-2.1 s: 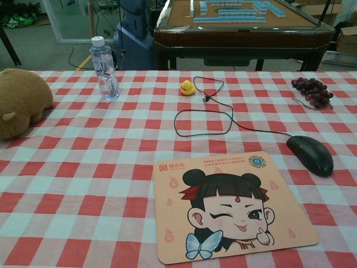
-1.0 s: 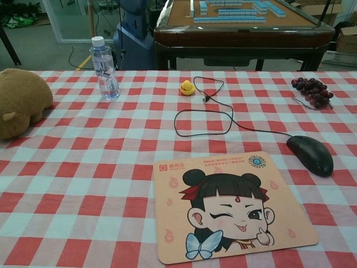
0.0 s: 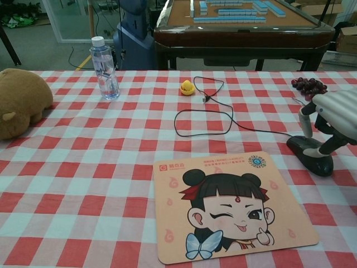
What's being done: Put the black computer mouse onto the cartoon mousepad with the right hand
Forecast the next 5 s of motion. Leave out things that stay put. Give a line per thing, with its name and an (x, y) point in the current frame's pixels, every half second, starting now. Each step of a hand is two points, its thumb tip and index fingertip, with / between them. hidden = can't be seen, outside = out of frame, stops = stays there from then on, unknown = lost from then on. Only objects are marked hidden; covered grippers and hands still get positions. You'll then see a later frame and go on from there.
black computer mouse: (311, 155) (311, 155) (316, 153) (320, 152) (321, 151) (324, 147) (327, 142) stops
right robot hand: (304, 152)/(309, 137) (299, 157)/(303, 143) (314, 154)/(319, 139) (322, 152)/(328, 137) (319, 155)/(324, 140) (326, 152)/(332, 138) (340, 146)/(336, 122) (353, 148)/(346, 121) (346, 152)/(342, 124) (334, 152)/(334, 126) (327, 149)/(329, 126)

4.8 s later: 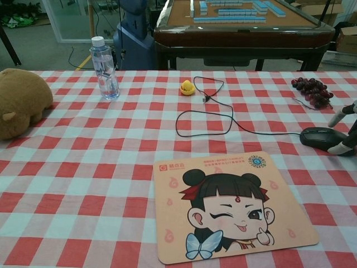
black computer mouse: (327, 141) (326, 141) (326, 141) (323, 136) (310, 145) (285, 150) (265, 157) (252, 164) (247, 175) (247, 181) (247, 181)
right robot hand: (329, 150)/(330, 126) (325, 148)/(328, 127) (323, 147)/(328, 128) (321, 141)/(325, 123) (310, 151)/(310, 132) (286, 157)/(284, 136) (267, 167)/(263, 143) (254, 176)/(249, 150) (249, 189)/(241, 159) (259, 185)/(245, 140) (276, 165)/(254, 150)

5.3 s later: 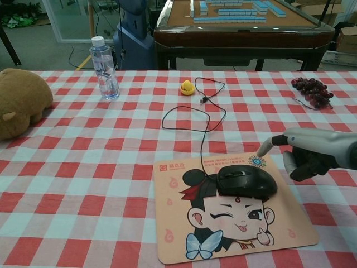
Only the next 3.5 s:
black computer mouse: (247, 181) (247, 181) (246, 184) (240, 192) (230, 202) (218, 211) (211, 216) (210, 216)
right robot hand: (286, 153)/(259, 155) (285, 162)/(258, 165) (287, 170)/(260, 172) (287, 182)/(257, 182) (282, 196)/(249, 196) (274, 209)/(240, 210) (274, 210)/(234, 211) (322, 174)/(285, 148)

